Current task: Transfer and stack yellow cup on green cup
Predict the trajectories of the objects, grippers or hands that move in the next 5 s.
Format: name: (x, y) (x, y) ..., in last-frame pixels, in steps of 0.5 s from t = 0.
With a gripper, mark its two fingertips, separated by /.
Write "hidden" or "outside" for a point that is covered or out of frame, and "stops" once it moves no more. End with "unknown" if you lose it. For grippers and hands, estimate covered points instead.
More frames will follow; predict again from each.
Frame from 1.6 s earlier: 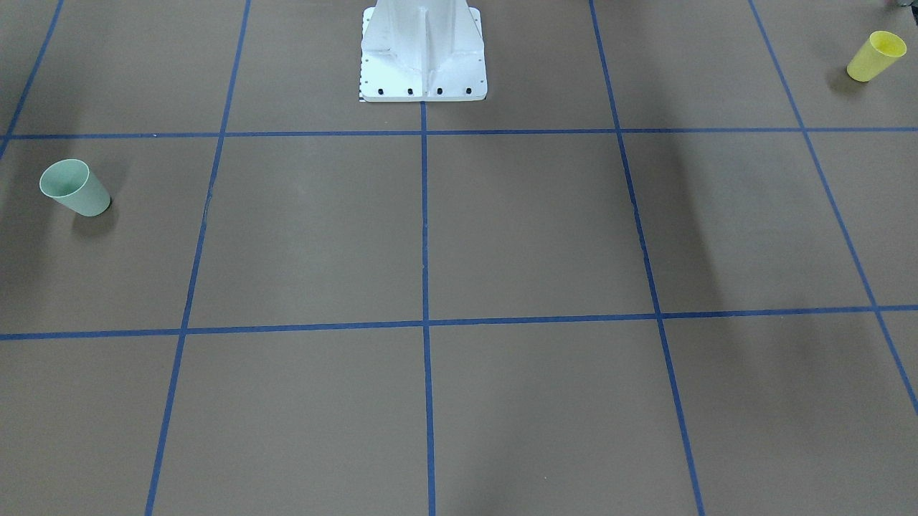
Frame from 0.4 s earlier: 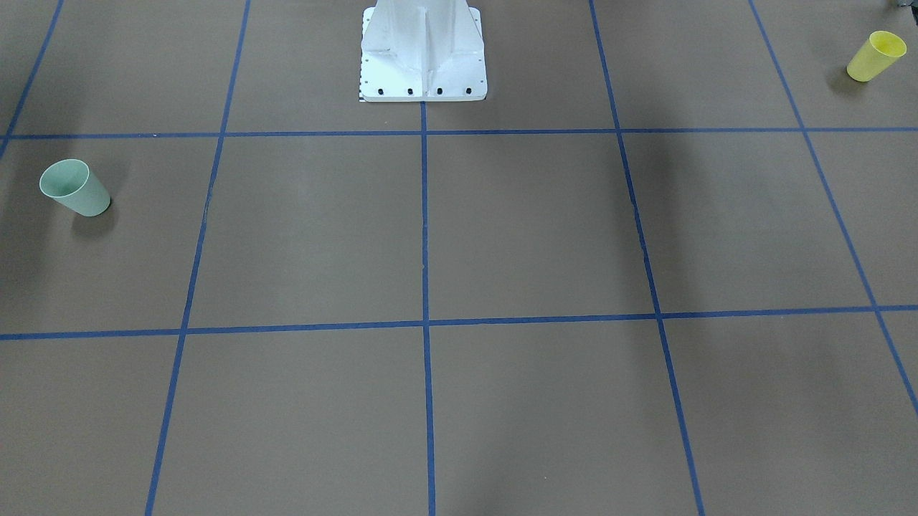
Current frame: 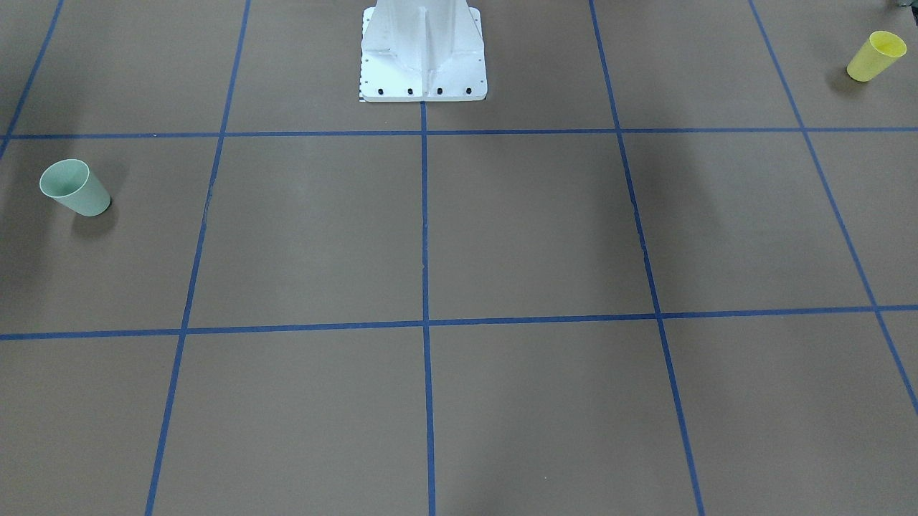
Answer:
robot's left gripper: outside outside outside outside outside outside outside outside outside (907, 36)/outside (863, 44)/(898, 70)

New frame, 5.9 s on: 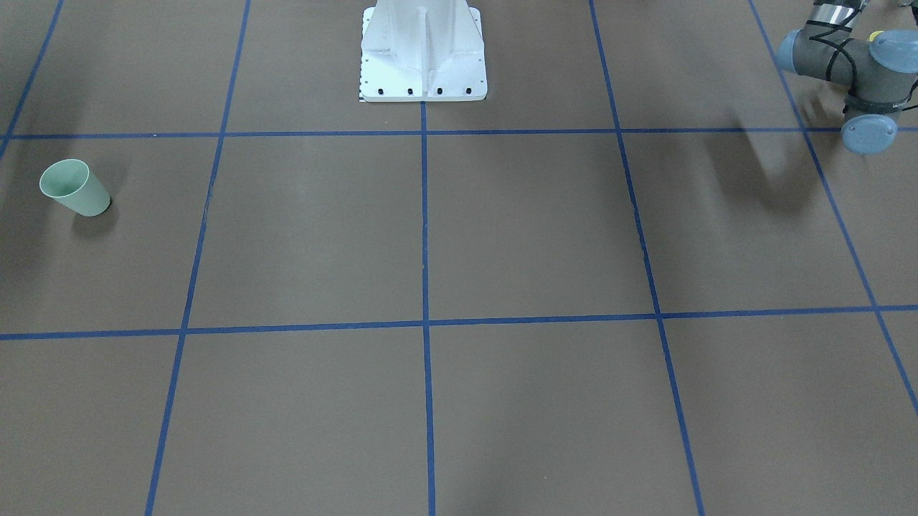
yellow cup: (875, 56) (875, 56) (875, 56) (875, 56) (882, 50) (891, 42) (899, 35) hidden hidden hidden hidden
robot's left gripper: (857, 55)/(891, 77) (853, 48)/(888, 67) (854, 45)/(889, 61) (854, 42)/(889, 57) (858, 43)/(884, 54) (860, 38)/(883, 52) (889, 21)/(911, 38) outside outside outside outside

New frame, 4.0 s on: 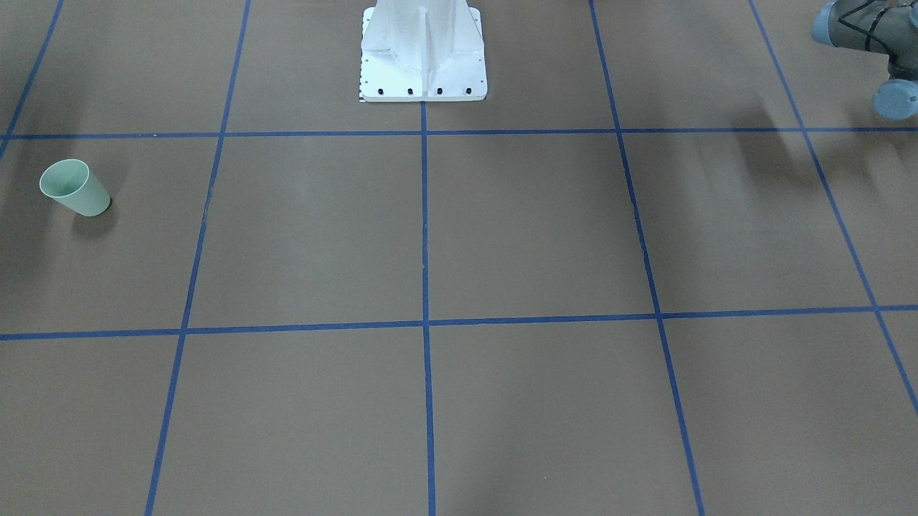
yellow cup: hidden hidden hidden hidden hidden hidden (909, 272) (857, 252) (766, 211) (708, 182) (666, 159)
robot's left gripper: outside outside outside outside outside outside outside/(889, 294) (851, 285)/(803, 265) (764, 253)/(725, 220) (684, 205)/(664, 165) (649, 180)/(637, 140)

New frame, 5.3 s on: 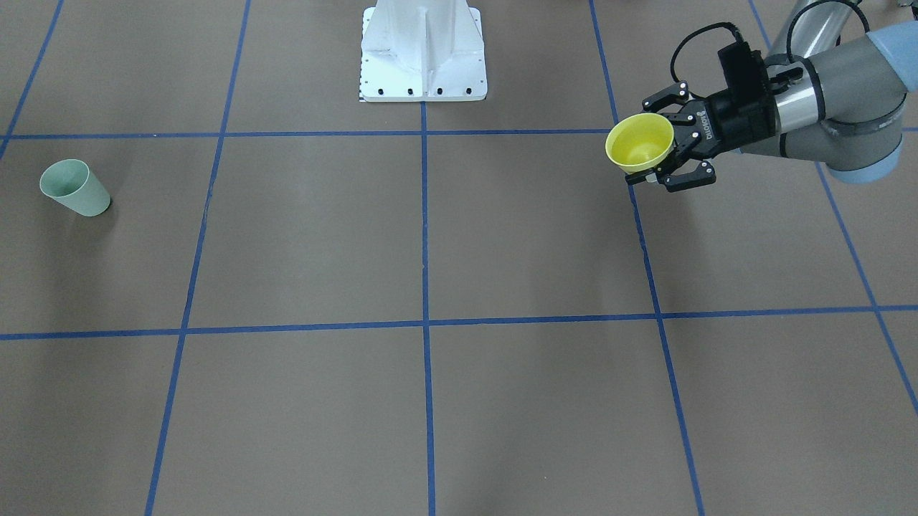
yellow cup: (640, 145) (545, 157) (484, 145) (470, 146) (456, 147) (449, 143) (446, 136) (445, 129) (445, 126) stops
robot's left gripper: (610, 182)/(601, 142) (536, 193)/(526, 155) (459, 168)/(449, 130) (439, 160)/(430, 122) (444, 178)/(434, 141) (441, 176)/(432, 139) (436, 168)/(428, 131) (434, 160)/(427, 124) (433, 157)/(426, 120) (432, 153)/(425, 117) (430, 150)/(423, 111)
robot's right gripper: outside (158, 195)/(100, 222) (263, 177)/(205, 196) (339, 159)/(278, 172) (396, 149)/(334, 159) (424, 141)/(363, 154) (435, 139)/(375, 154) (439, 135)/(383, 151) (434, 138)/(395, 149) (425, 142)/(410, 146) (421, 146)/(418, 147)

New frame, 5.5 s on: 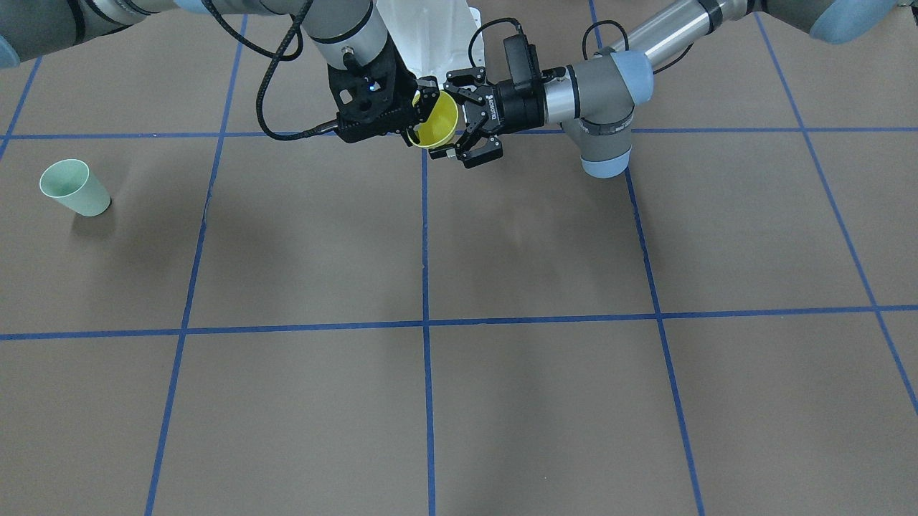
yellow cup: (439, 120) (405, 142) (371, 163) (299, 180) (210, 196) (126, 206) (81, 178) (35, 150) (1, 129) hidden hidden
robot's left gripper: (431, 150)/(423, 101) (430, 150)/(422, 102) (427, 159)/(415, 110) (449, 209)/(427, 161) (521, 288)/(484, 245) (641, 295)/(592, 260) (777, 258)/(721, 231) (898, 220)/(833, 205) outside/(909, 190) outside/(917, 183) outside/(917, 182)
robot's right gripper: (417, 149)/(414, 150) (390, 167)/(387, 168) (358, 184)/(354, 185) (296, 213)/(293, 213) (186, 252)/(182, 252) (86, 227)/(82, 227) (14, 168)/(10, 168) outside outside outside outside

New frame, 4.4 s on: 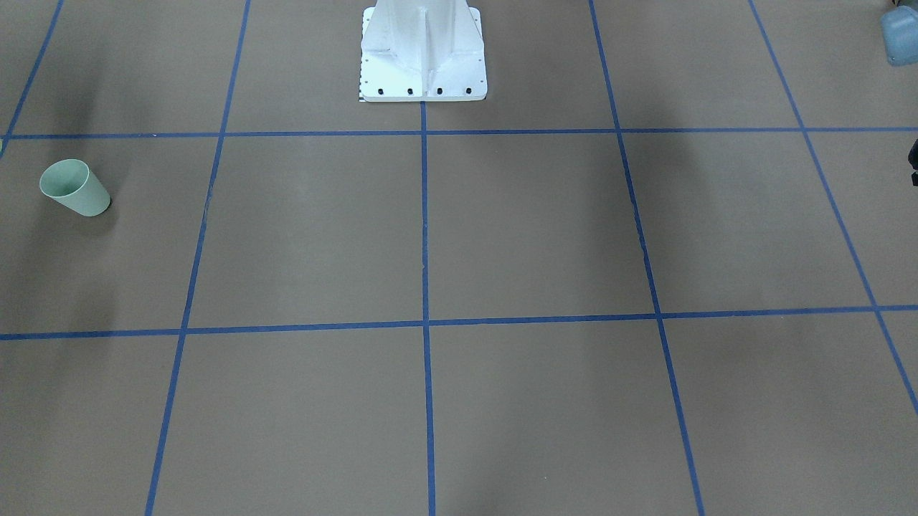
yellow cup: hidden hidden (7, 151) (20, 151) (33, 152) (39, 155) (42, 160) (45, 164) (53, 171) (62, 177) (66, 181)
robot's right gripper: outside outside outside outside (0, 167)/outside (4, 172)/(0, 173) (8, 176)/(5, 177) (13, 180)/(10, 181) (32, 184)/(3, 192) (43, 174)/outside (1, 187)/outside

